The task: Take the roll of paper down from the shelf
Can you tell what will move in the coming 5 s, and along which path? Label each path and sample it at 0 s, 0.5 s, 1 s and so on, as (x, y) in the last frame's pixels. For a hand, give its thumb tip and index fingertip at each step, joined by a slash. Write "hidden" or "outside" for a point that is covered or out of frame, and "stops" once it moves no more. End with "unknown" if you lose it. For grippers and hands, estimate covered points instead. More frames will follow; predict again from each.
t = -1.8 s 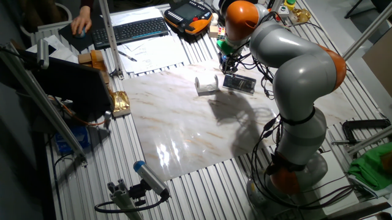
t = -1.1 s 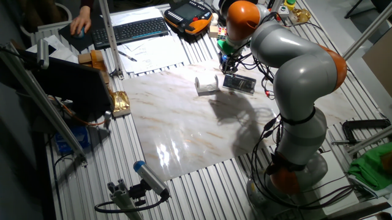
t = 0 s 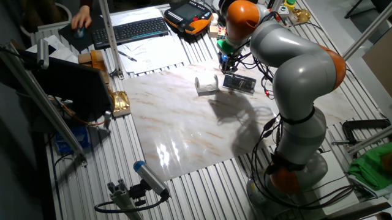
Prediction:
human hand: (86, 27)/(80, 28) outside outside outside outside outside outside outside (90, 15)/(81, 16) (86, 28)/(80, 30) (85, 31)/(79, 33)

